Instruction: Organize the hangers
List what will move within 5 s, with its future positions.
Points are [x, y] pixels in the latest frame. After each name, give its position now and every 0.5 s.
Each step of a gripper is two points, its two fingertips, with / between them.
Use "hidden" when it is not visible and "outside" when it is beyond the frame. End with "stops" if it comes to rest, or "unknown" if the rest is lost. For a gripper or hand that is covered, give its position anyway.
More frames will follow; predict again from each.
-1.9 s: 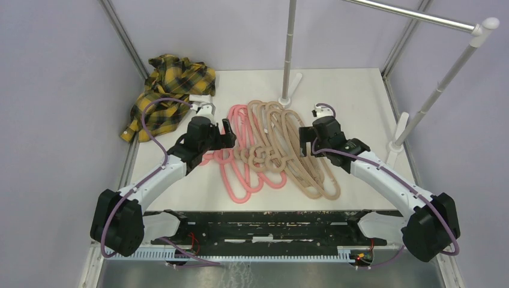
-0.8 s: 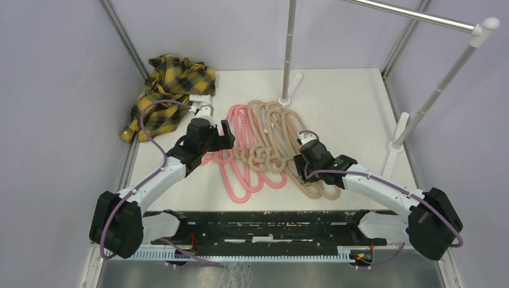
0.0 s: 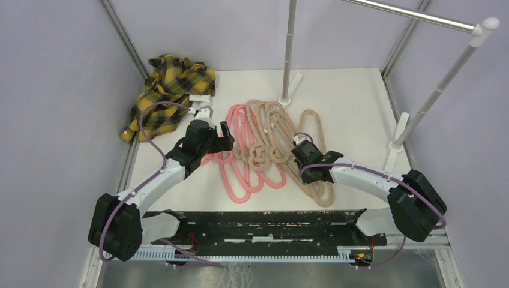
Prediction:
beige hanger: [311, 157] [318, 123] [336, 76] [360, 50] [387, 36] [410, 43] [409, 49] [401, 66] [396, 64] [392, 66] [385, 58]
robot's right gripper: [307, 178]/[307, 178] [308, 164]/[308, 164] [315, 91]/[315, 91] [333, 61]/[333, 61] [351, 53]/[351, 53] [375, 58]/[375, 58] [371, 65]/[381, 76] [381, 69]/[403, 82] [339, 77]/[359, 77] [284, 153]/[296, 148] [281, 174]/[291, 168]

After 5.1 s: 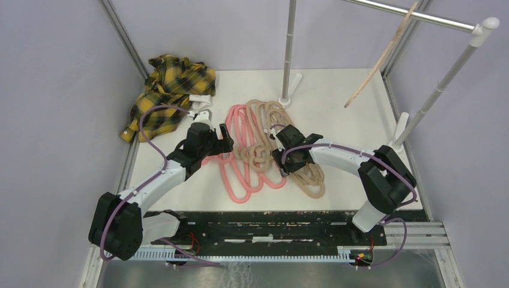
beige hanger: [383, 54] [387, 62] [388, 56] [388, 57] [387, 59] [388, 58] [391, 57] [395, 57] [404, 54] [432, 63] [430, 67]
beige hanger: [285, 150] [288, 148] [285, 135] [292, 103] [299, 70] [304, 63] [321, 58] [337, 41] [357, 41] [382, 49] [380, 55]
beige hanger: [289, 145] [293, 146] [299, 150] stops
robot's right gripper: [283, 174]/[291, 170] [288, 169]/[289, 168] [280, 159]/[282, 158] [259, 131]/[260, 130] [271, 94]/[273, 94] [283, 77]/[285, 77] [288, 77]/[289, 78] [309, 46]/[311, 48] [334, 38]/[334, 40] [361, 44]/[361, 46] [362, 51]/[365, 66]

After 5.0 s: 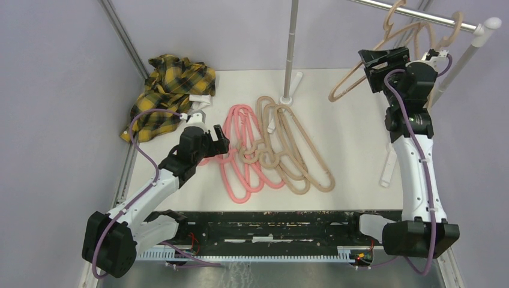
beige hanger: [429, 68] [428, 79] [429, 76] [426, 74] [422, 70] [419, 70] [421, 73] [422, 69] [422, 72] stops
beige hanger: [299, 150] [299, 150] [299, 150] [299, 150] [299, 150] [300, 150] [301, 144] [272, 116] [273, 85] [300, 58] [323, 44]
robot's right gripper: [363, 52]/[367, 67] [387, 58]/[404, 71] [318, 75]/[333, 74] [292, 154]/[302, 151] [295, 170]/[303, 167] [298, 171]/[302, 170] [295, 165]/[297, 165] [260, 137]/[262, 137] [253, 112]/[255, 112] [275, 78]/[278, 78] [295, 61]/[297, 63]

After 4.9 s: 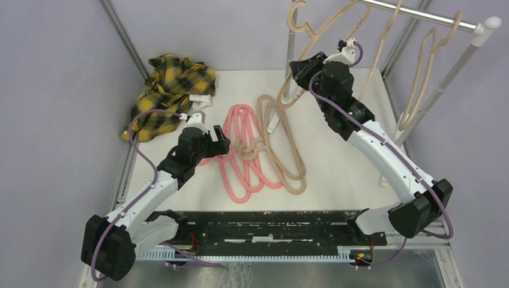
beige hanger: [422, 75] [422, 75] [427, 73] [427, 73] [426, 70] [430, 73] [433, 75] [430, 76] [426, 75] [422, 73] [420, 72]
beige hanger: [379, 54] [379, 57] [383, 53] [397, 54] [399, 60] [400, 64] [400, 67] [395, 66] [391, 63] [387, 57] [388, 62]
beige hanger: [322, 45] [331, 38] [343, 37] [369, 48] [364, 49] [364, 51] [364, 52] [365, 53] [364, 55] [359, 57] [358, 54]
robot's right gripper: [293, 63]/[295, 65] [304, 48]/[306, 50] [318, 44]/[319, 47] [344, 50]/[345, 53] [350, 56]/[353, 68] [360, 57]/[371, 71] [327, 51]/[341, 52] [262, 123]/[273, 118] [271, 172]/[280, 168] [274, 174]/[281, 170] [278, 171]/[280, 170]

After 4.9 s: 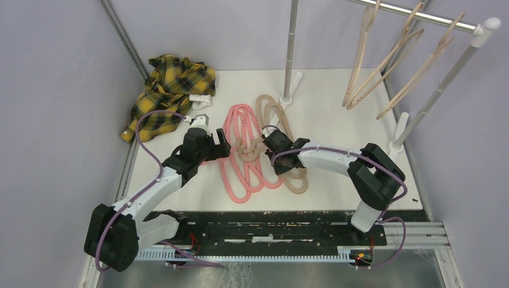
beige hanger: [359, 54] [355, 55] [356, 53] [355, 49] [357, 47] [357, 46] [361, 46] [370, 49] [376, 51] [375, 52] [371, 56]
beige hanger: [279, 148] [280, 122] [286, 88] [298, 59] [317, 49] [326, 38] [341, 39] [362, 44] [367, 47] [358, 48] [350, 52]
robot's right gripper: [278, 171]/[279, 170] [275, 155]/[277, 154] [260, 110]/[261, 110] [270, 87]/[272, 88] [287, 64]/[288, 65] [297, 41]/[298, 43] [308, 39]/[308, 41] [335, 41]/[336, 43] [330, 46]/[330, 48] [328, 45]/[331, 57] [354, 43]/[359, 58]

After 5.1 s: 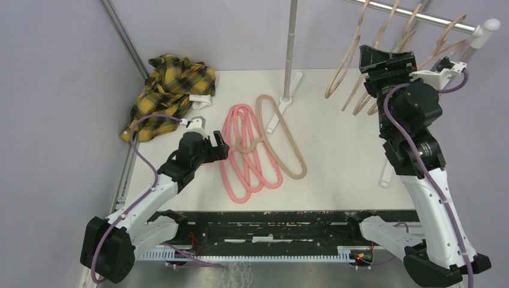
beige hanger: [421, 70] [425, 72] [431, 78] [433, 76] [429, 77] [428, 75] [446, 73] [451, 75] [442, 74] [438, 75] [436, 73]
beige hanger: [389, 65] [394, 62] [402, 68] [400, 68] [402, 67] [409, 66] [435, 67] [443, 72] [435, 72] [429, 72] [426, 70]
beige hanger: [370, 57] [378, 57] [384, 60] [382, 60] [383, 60] [395, 60] [430, 64] [437, 69] [430, 70] [423, 69] [420, 68]
beige hanger: [348, 54] [356, 49] [363, 52] [361, 52] [368, 54] [384, 57] [424, 61] [432, 67] [424, 68] [418, 68] [414, 67]
robot's right gripper: [362, 46]/[369, 61] [347, 41]/[357, 49] [311, 41]/[323, 44] [304, 33]/[325, 32] [321, 31]/[347, 32] [345, 36]/[372, 40] [395, 40]/[422, 52] [424, 54]/[448, 72] [411, 61]/[437, 78] [373, 66]/[399, 74] [302, 99]/[324, 94]

